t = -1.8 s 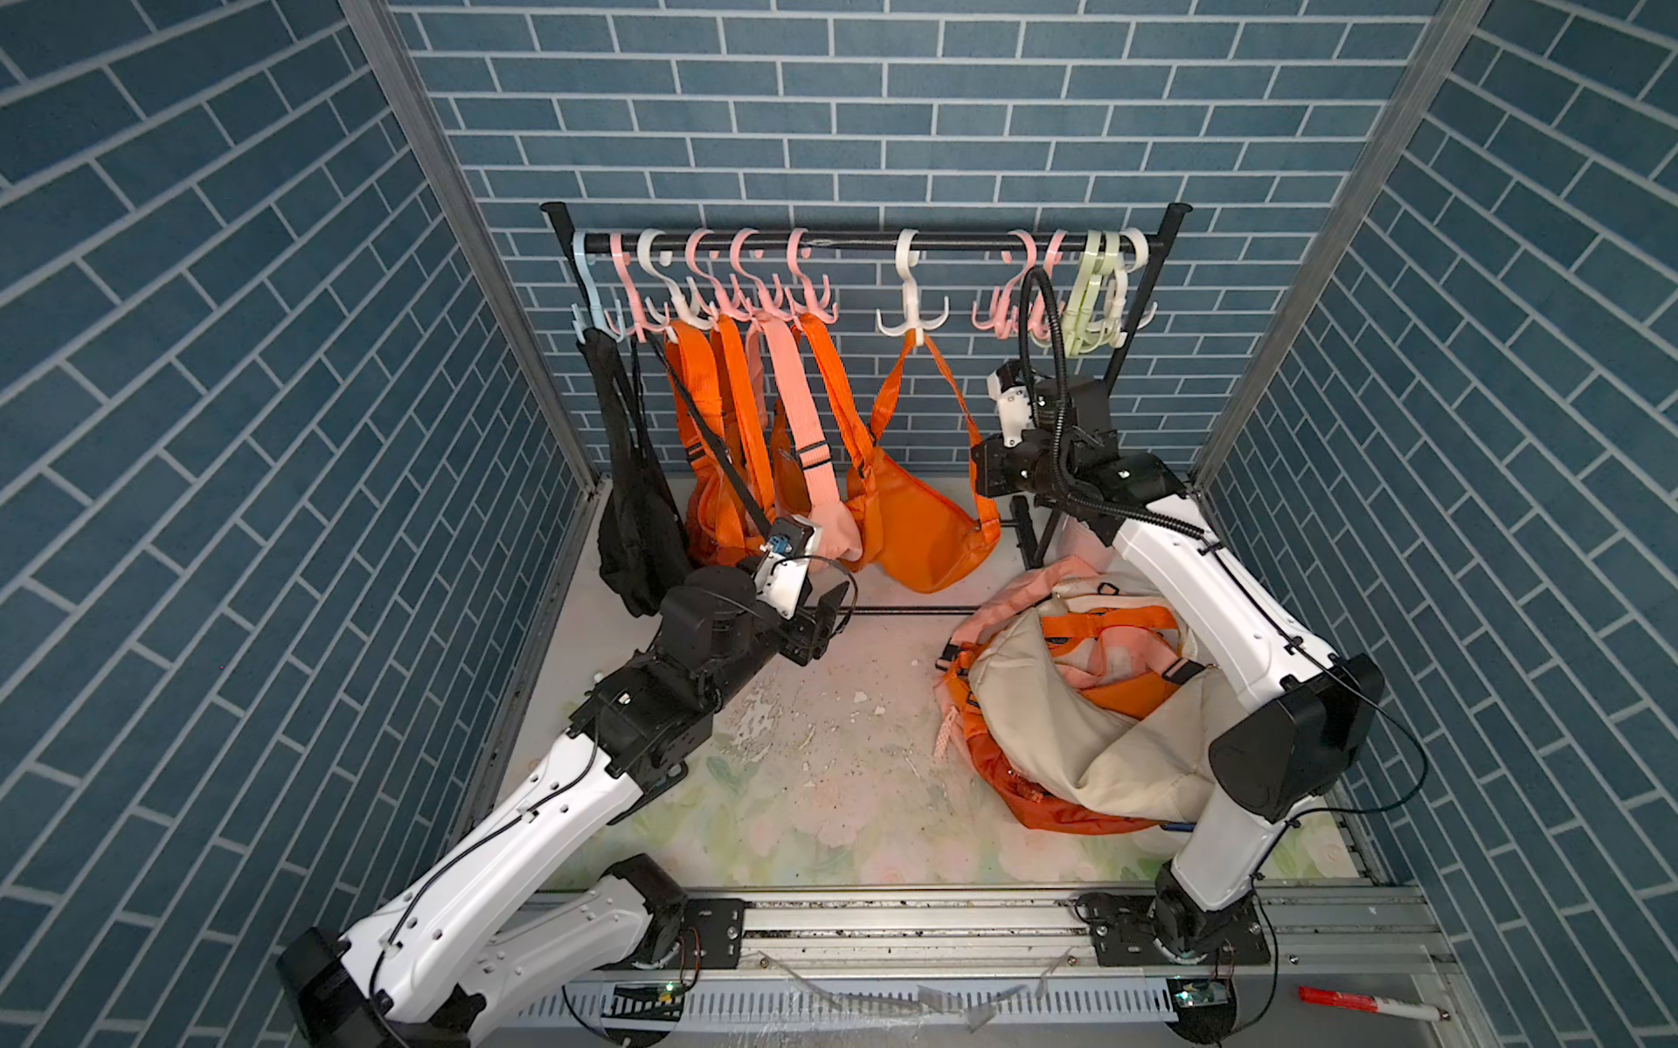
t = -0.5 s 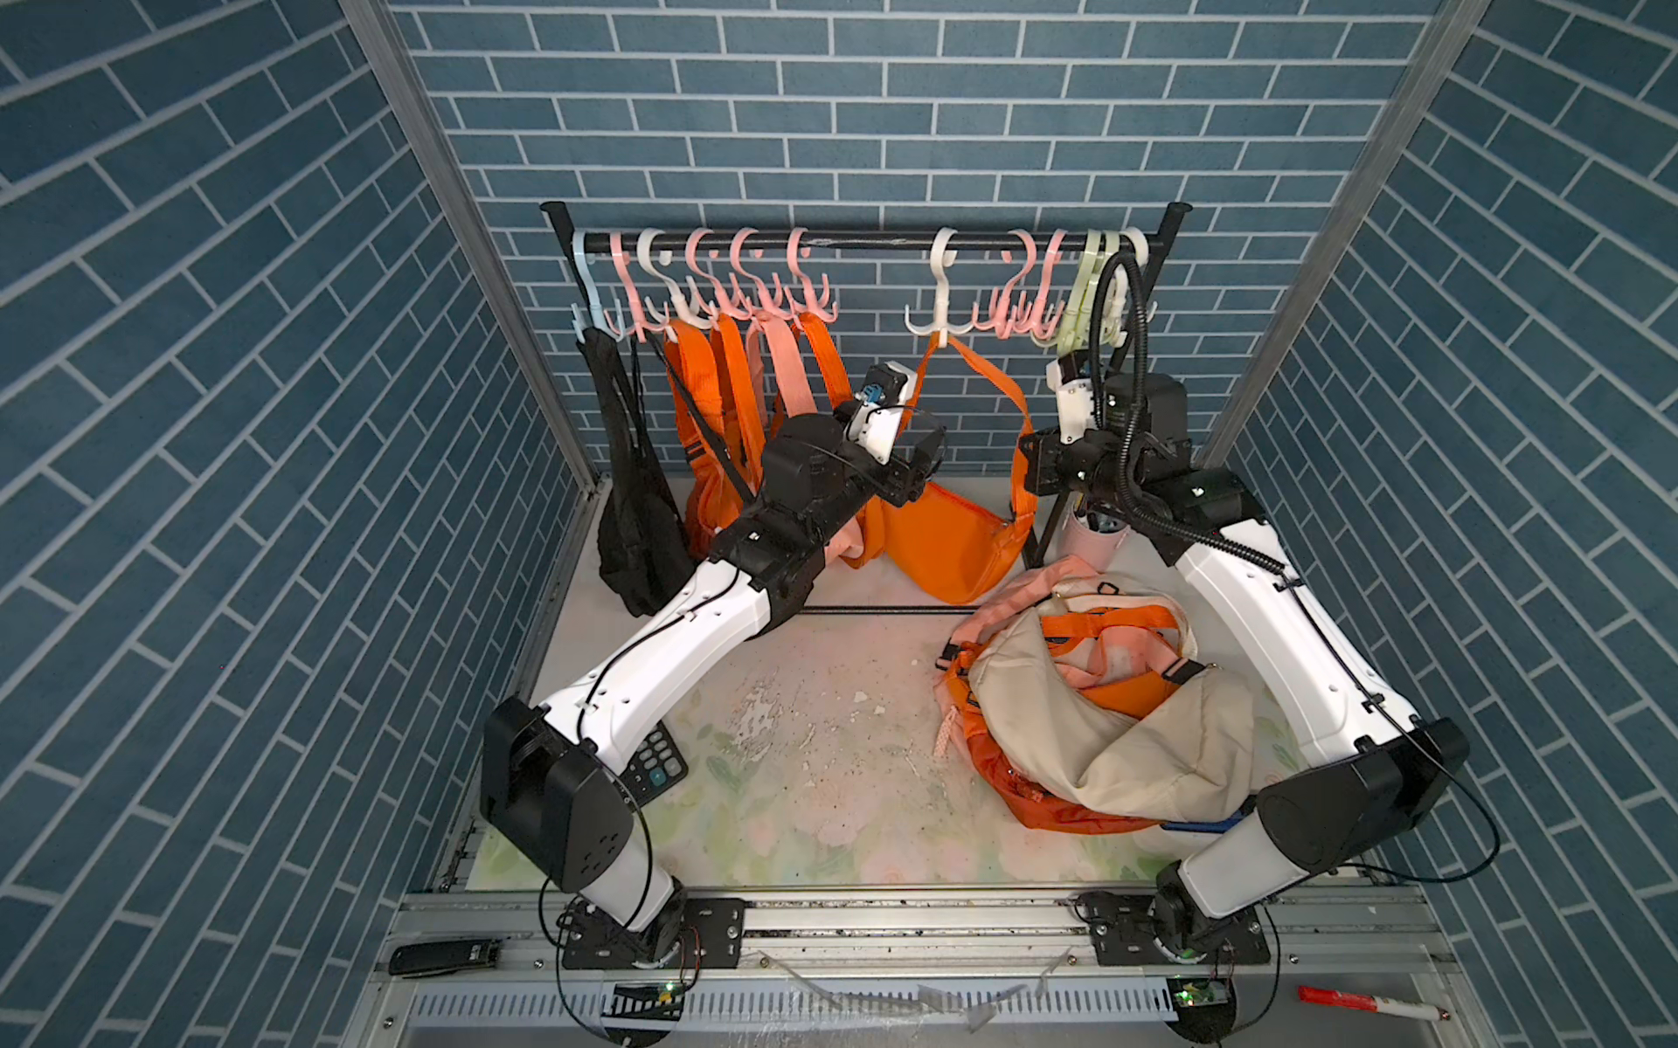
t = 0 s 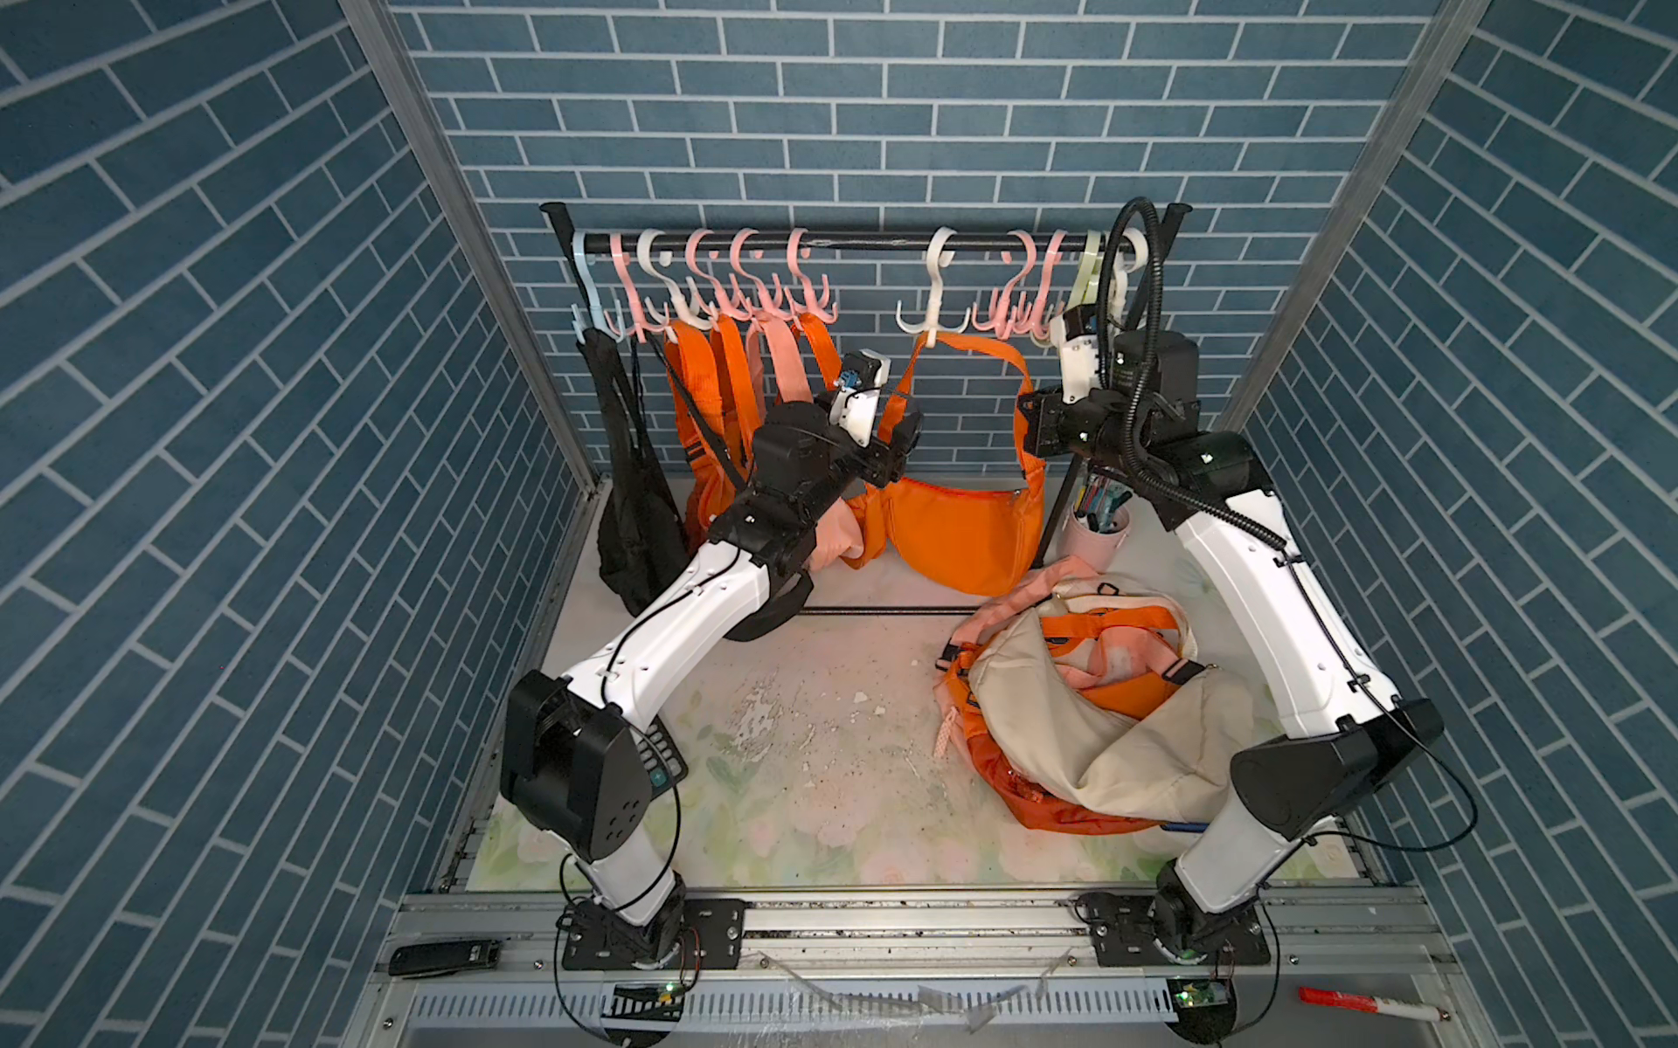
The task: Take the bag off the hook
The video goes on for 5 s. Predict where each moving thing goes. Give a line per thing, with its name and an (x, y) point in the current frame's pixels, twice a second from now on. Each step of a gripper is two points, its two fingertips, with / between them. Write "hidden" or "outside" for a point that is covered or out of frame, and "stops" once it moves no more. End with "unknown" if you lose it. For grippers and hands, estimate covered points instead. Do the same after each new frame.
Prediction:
orange sling bag: (957, 508) (949, 498) (951, 500) (952, 500) (939, 484) (936, 478) (936, 476) (936, 474) (1005, 538) (1075, 603) (1146, 624)
robot's left gripper: (869, 389)/(918, 412) (876, 364)/(925, 388) (892, 357)/(913, 367) (913, 365)/(915, 366) (891, 331)/(893, 332) (875, 318)/(878, 319) (887, 315)/(889, 316) (893, 330)/(895, 331) (938, 368)/(940, 370) (1013, 430)/(1015, 432) (1101, 523)/(1103, 526)
robot's right gripper: (1021, 401)/(1022, 400) (1014, 385)/(1014, 385) (1011, 390)/(1011, 390) (1010, 388)/(1011, 388) (1005, 382)/(1006, 382) (990, 376)/(991, 376) (993, 338)/(994, 338) (1007, 367)/(1007, 367) (1078, 383)/(1079, 383) (1184, 434)/(1186, 434) (1293, 497)/(1294, 497)

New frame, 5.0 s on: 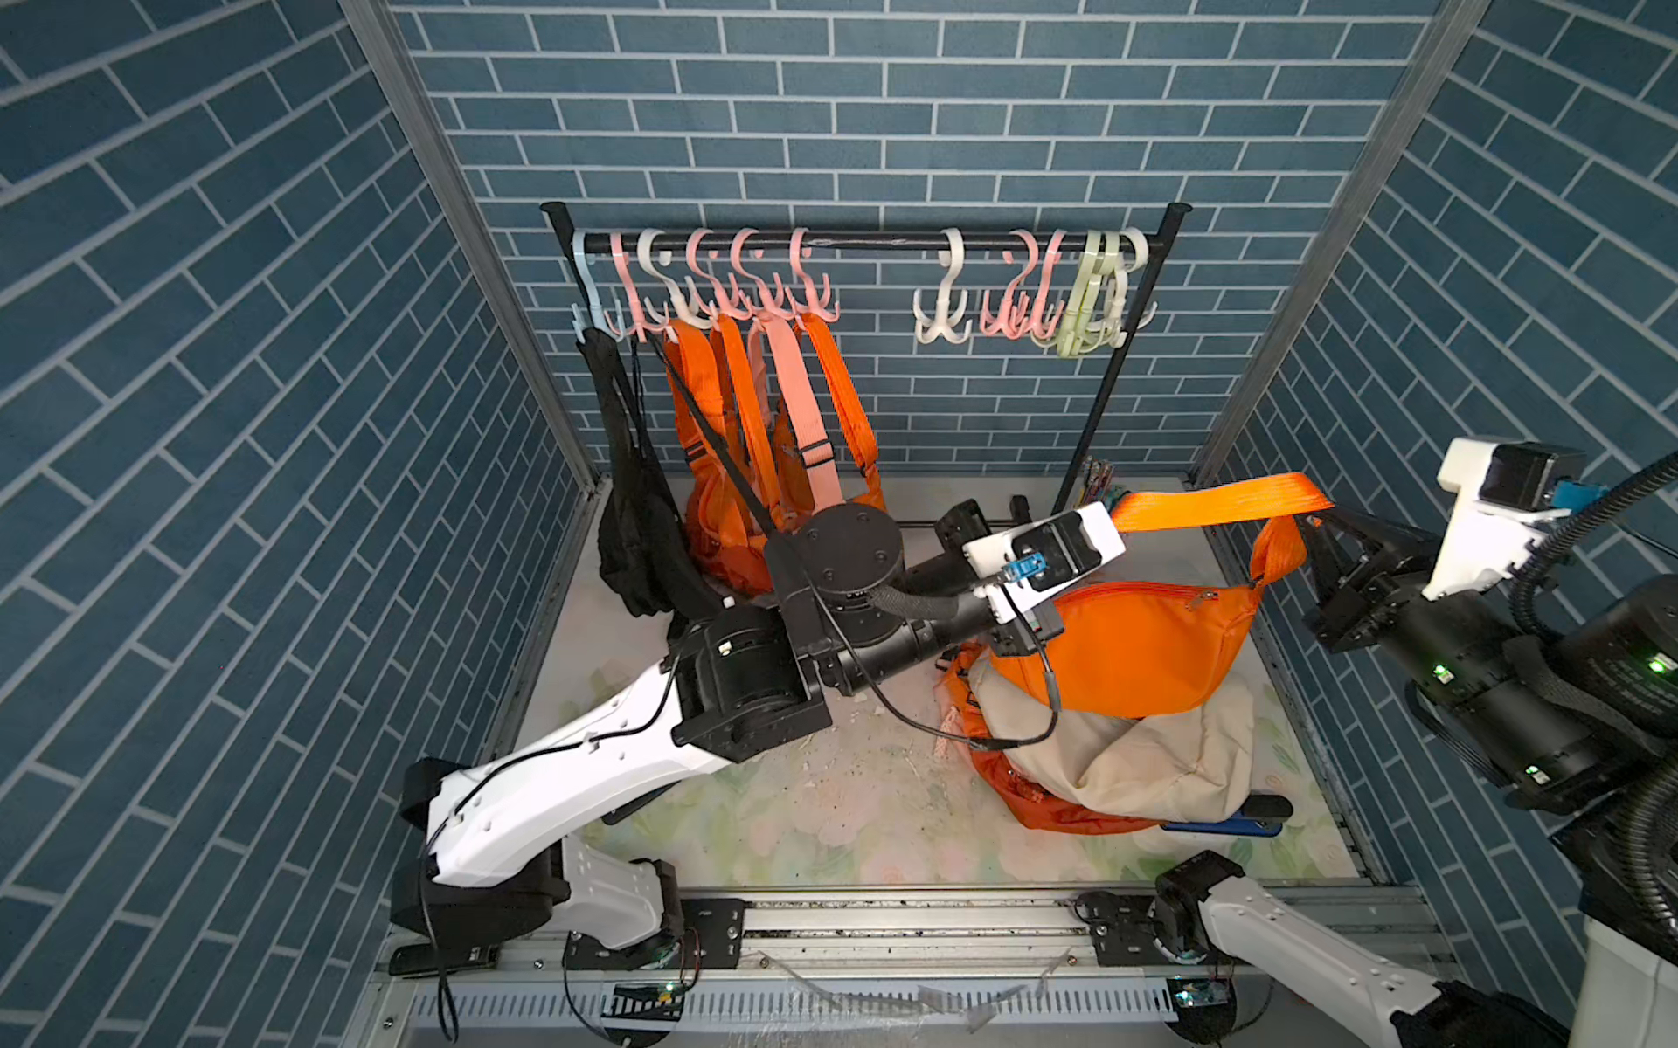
orange sling bag: (1146, 624) (1162, 681) (1127, 679) (1119, 679) stops
robot's left gripper: (1101, 523)/(1103, 526) (1114, 551)/(1115, 554) (1083, 534)/(1085, 536) (1082, 542)/(1083, 543) (1066, 540)/(1067, 542) (1068, 532)/(1069, 534) (1050, 521)/(1064, 536) (1034, 515)/(1064, 545) (1008, 470)/(1057, 513) (955, 449)/(1014, 497) (847, 465)/(913, 510)
robot's right gripper: (1293, 497)/(1294, 497) (1310, 554)/(1311, 554) (1252, 572)/(1254, 572) (1242, 582)/(1243, 582) (1201, 594)/(1202, 594) (1189, 593)/(1190, 593) (1181, 591)/(1188, 593) (1153, 581)/(1203, 600) (1165, 555)/(1220, 575) (1109, 544)/(1163, 552) (1027, 524)/(1076, 521)

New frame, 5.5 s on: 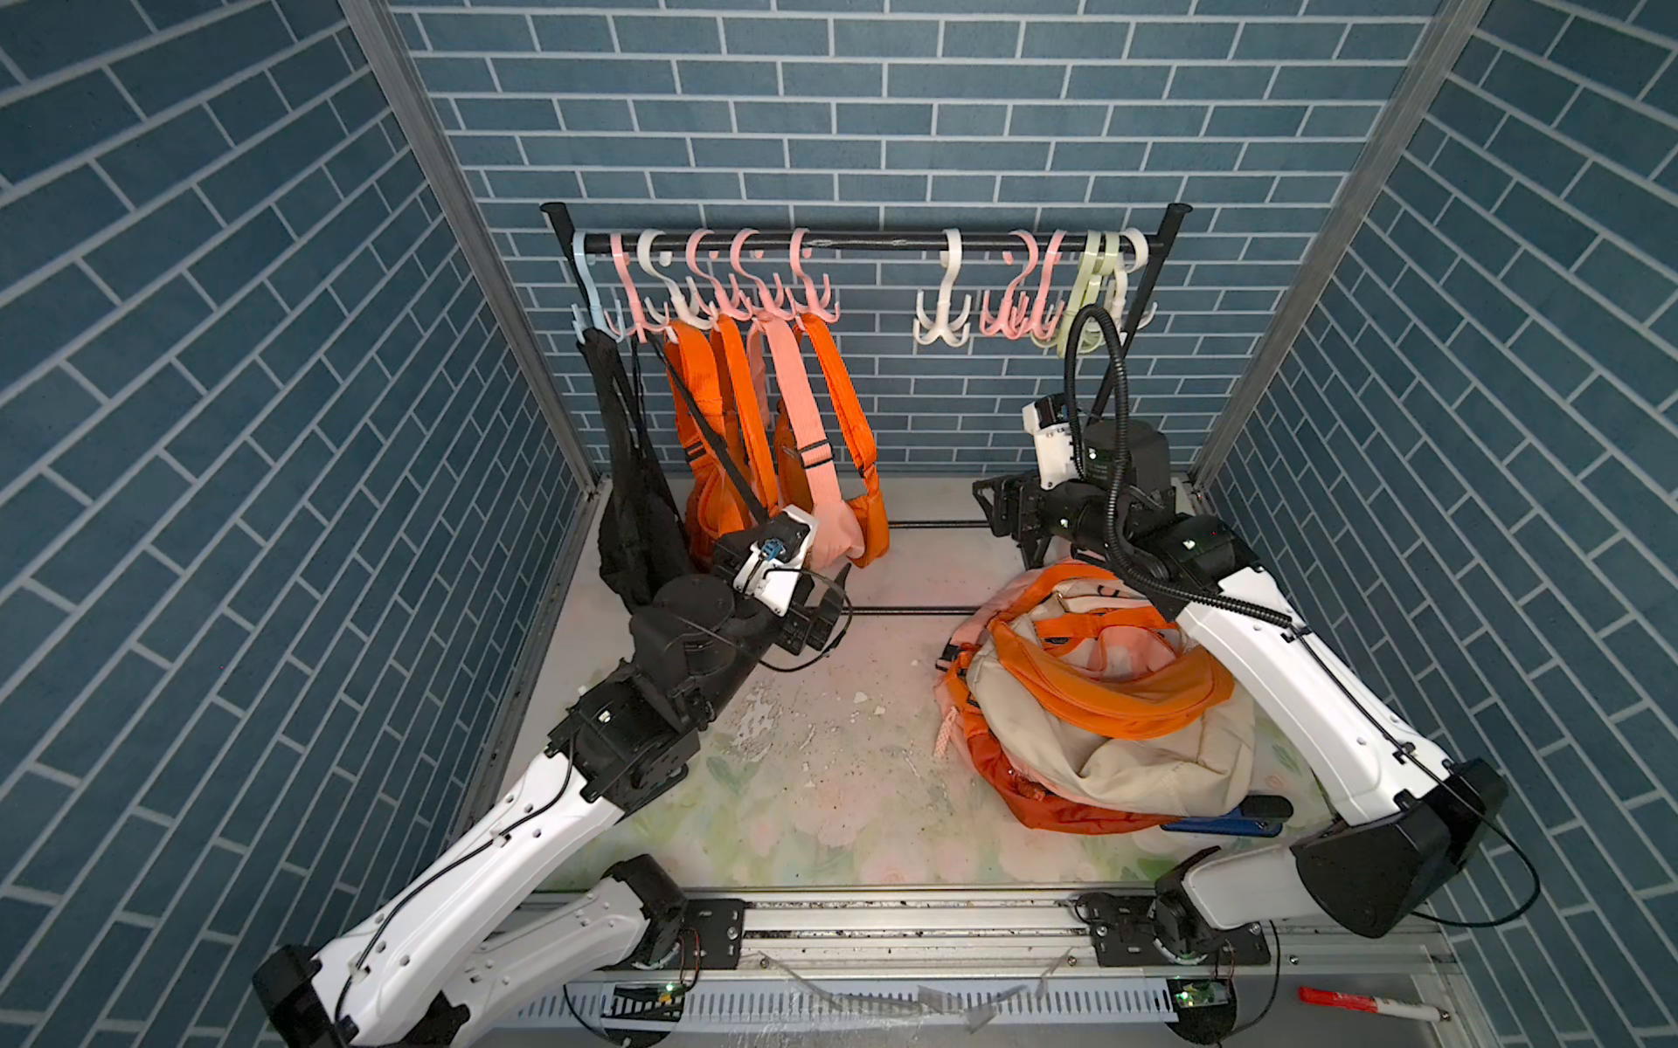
orange crescent bag: (831, 458) (831, 458) (831, 458) (831, 458) (834, 459) (841, 460) (854, 463) (890, 474) (927, 486) (945, 491) (951, 494)
white plastic hook: (944, 293) (944, 293) (944, 293) (944, 293) (944, 293) (944, 293) (945, 293) (950, 292) (955, 291) (965, 291) (979, 291)
pink plastic hook: (808, 280) (808, 280) (808, 280) (808, 280) (808, 280) (808, 280) (816, 281) (858, 284) (901, 287) (926, 288) (940, 288)
robot's left gripper: (777, 526)/(847, 567) (760, 547)/(832, 587) (755, 547)/(830, 587) (751, 545)/(828, 584) (747, 543)/(825, 582) (743, 544)/(822, 582) (741, 543)/(819, 579) (754, 524)/(830, 557) (787, 458)/(864, 491) (830, 407)/(898, 442) (866, 387)/(919, 420)
robot's right gripper: (974, 488)/(1022, 478) (932, 462)/(980, 446) (886, 429)/(933, 412) (850, 426)/(892, 409) (838, 434)/(866, 422) (849, 423)/(850, 423) (869, 419)/(870, 419) (896, 435)/(897, 435) (950, 435)/(951, 435) (988, 436)/(989, 436) (989, 444)/(990, 444)

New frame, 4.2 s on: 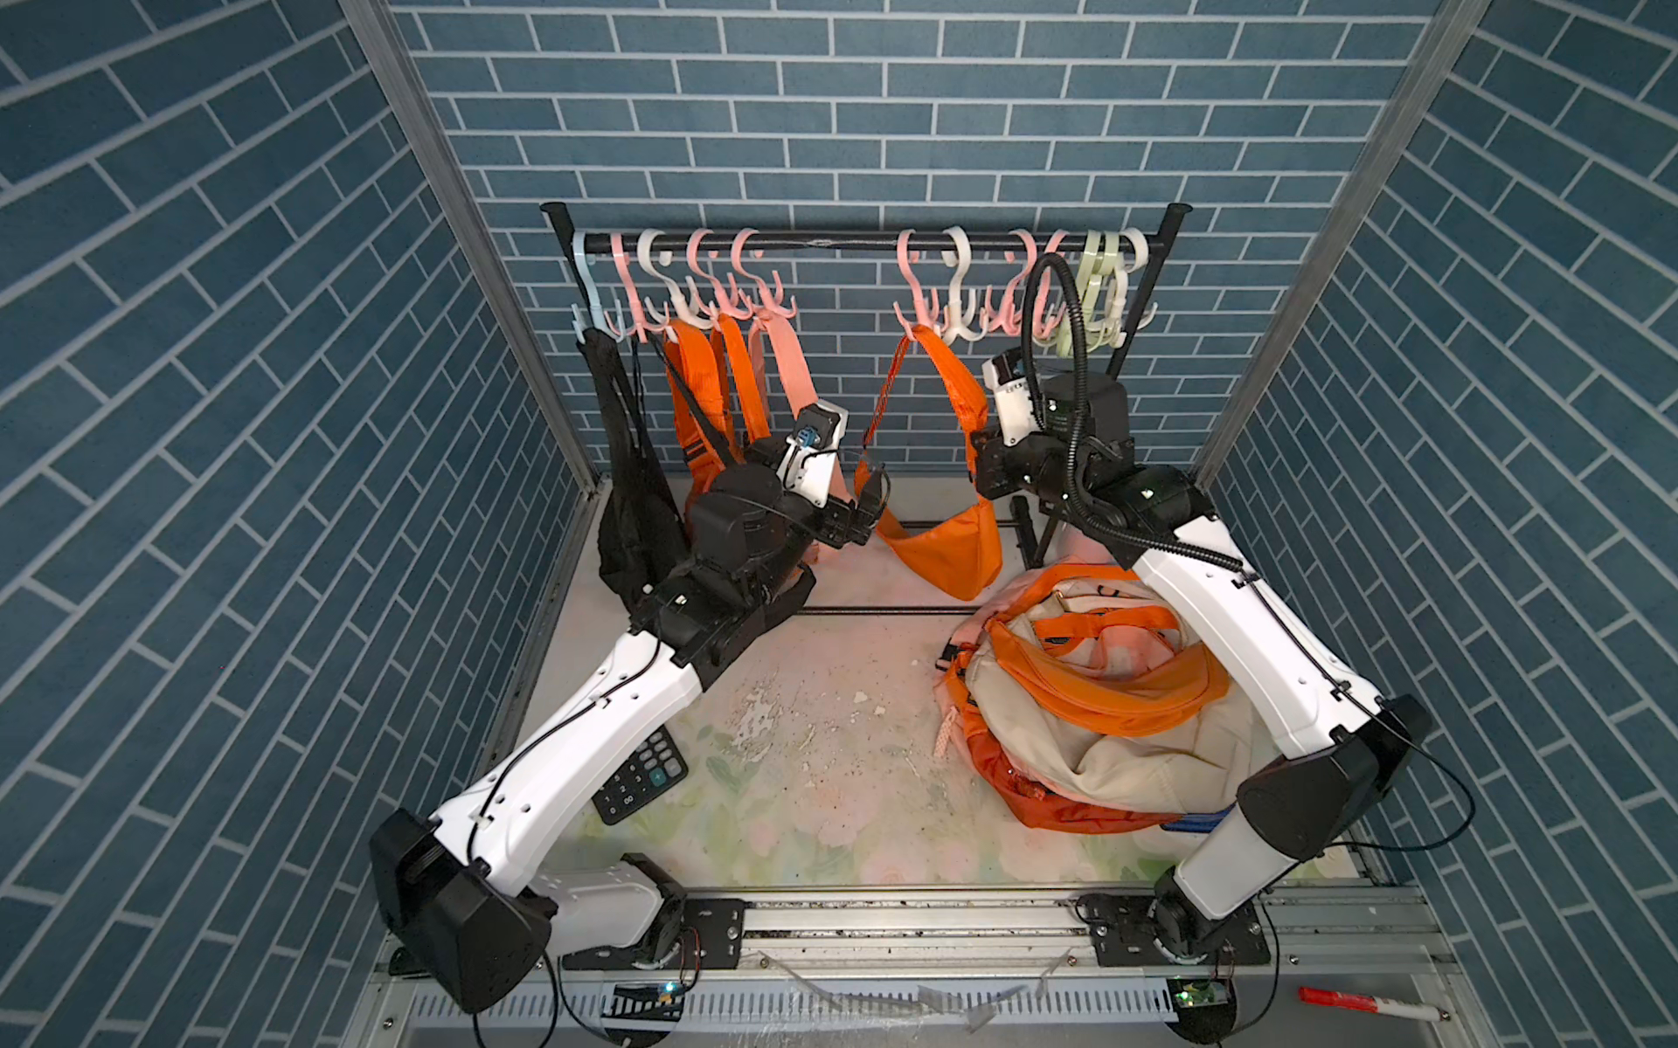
orange crescent bag: (941, 490) (948, 492) (954, 495) (956, 495) (952, 486) (940, 462) (947, 463) (975, 492) (1028, 548) (1080, 603) (1125, 657)
robot's left gripper: (804, 433)/(879, 466) (842, 396)/(904, 431) (883, 376)/(930, 406) (915, 366)/(924, 372) (918, 366)/(919, 367) (899, 330)/(900, 331) (860, 310)/(862, 311) (899, 360)/(901, 362) (966, 418)/(968, 421) (1025, 458)/(1026, 462) (1082, 531)/(1083, 535)
robot's right gripper: (974, 436)/(975, 436) (990, 439)/(991, 438) (986, 451)/(987, 450) (985, 456)/(986, 455) (988, 448)/(989, 448) (984, 420)/(985, 419) (996, 426)/(997, 426) (1059, 442)/(1060, 442) (1130, 480)/(1131, 480) (1204, 513)/(1205, 513) (1262, 556)/(1263, 556)

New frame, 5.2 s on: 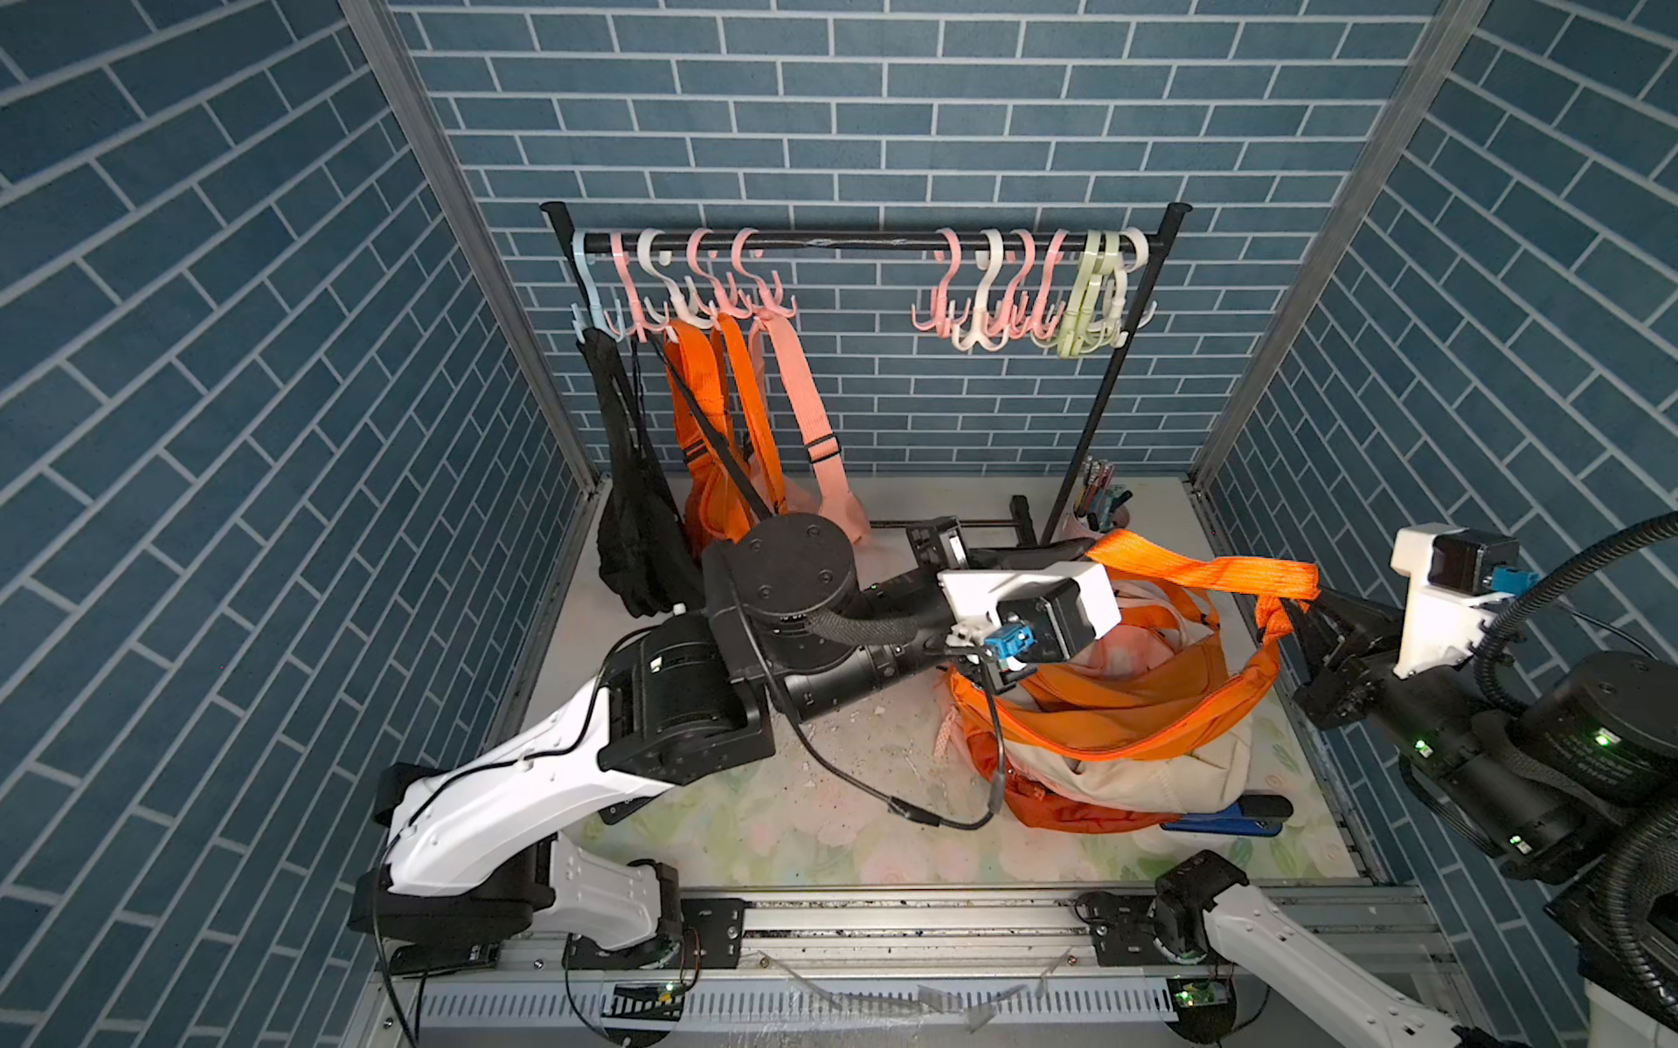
orange crescent bag: (1141, 673) (1123, 680) (1110, 675) (1105, 667) (1099, 663) (1093, 658) stops
robot's left gripper: (1091, 546)/(1092, 550) (1111, 577)/(1112, 581) (1086, 516)/(1087, 519) (1066, 491)/(1067, 493) (1061, 503)/(1062, 505) (1060, 528)/(1061, 529) (1073, 524)/(1074, 526) (1070, 538)/(1077, 549) (1055, 526)/(1076, 556) (1039, 481)/(1083, 537) (979, 448)/(1035, 508)
robot's right gripper: (1278, 578)/(1280, 578) (1266, 601)/(1267, 600) (1244, 597)/(1245, 597) (1237, 589)/(1239, 589) (1214, 598)/(1215, 598) (1199, 628)/(1200, 629) (1191, 630)/(1192, 630) (1185, 622)/(1186, 622) (1159, 603)/(1209, 630) (1171, 577)/(1223, 602) (1121, 553)/(1178, 563)

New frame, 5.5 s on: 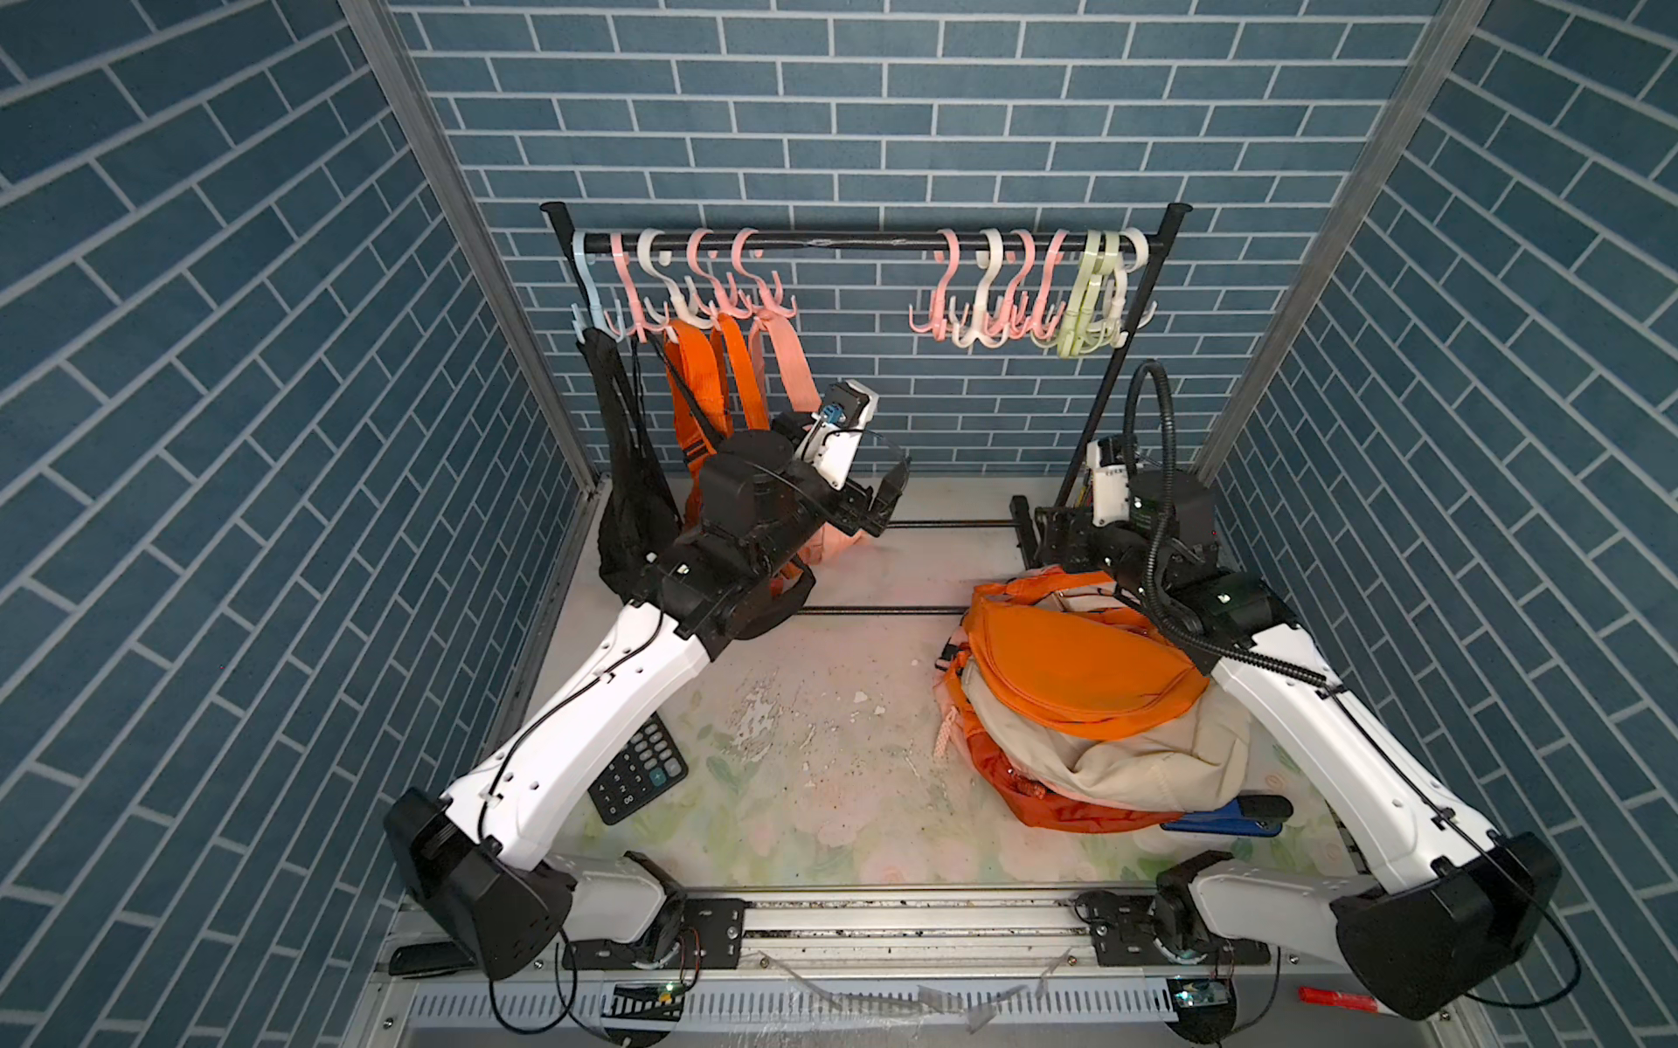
pink sling bag: (815, 466) (815, 466) (815, 466) (815, 466) (815, 466) (815, 466) (815, 466) (822, 468) (830, 471) (864, 488) (921, 491)
pink plastic hook: (755, 280) (755, 280) (755, 280) (755, 280) (755, 280) (755, 280) (755, 280) (761, 280) (768, 280) (823, 284) (900, 287)
robot's left gripper: (835, 416)/(907, 462) (746, 481)/(826, 515) (700, 539)/(784, 567) (706, 558)/(787, 585) (706, 560)/(787, 586) (709, 560)/(789, 587) (709, 561)/(789, 588) (710, 561)/(790, 588) (715, 561)/(794, 588) (733, 557)/(809, 583) (776, 489)/(850, 521)
robot's right gripper: (1037, 513)/(1092, 508) (959, 478)/(1009, 463) (892, 446)/(934, 428) (843, 426)/(875, 409) (820, 417)/(841, 407) (803, 410)/(819, 401) (790, 413)/(811, 404) (796, 405)/(797, 405) (812, 414)/(813, 414) (872, 423)/(873, 423) (943, 428)/(944, 428)

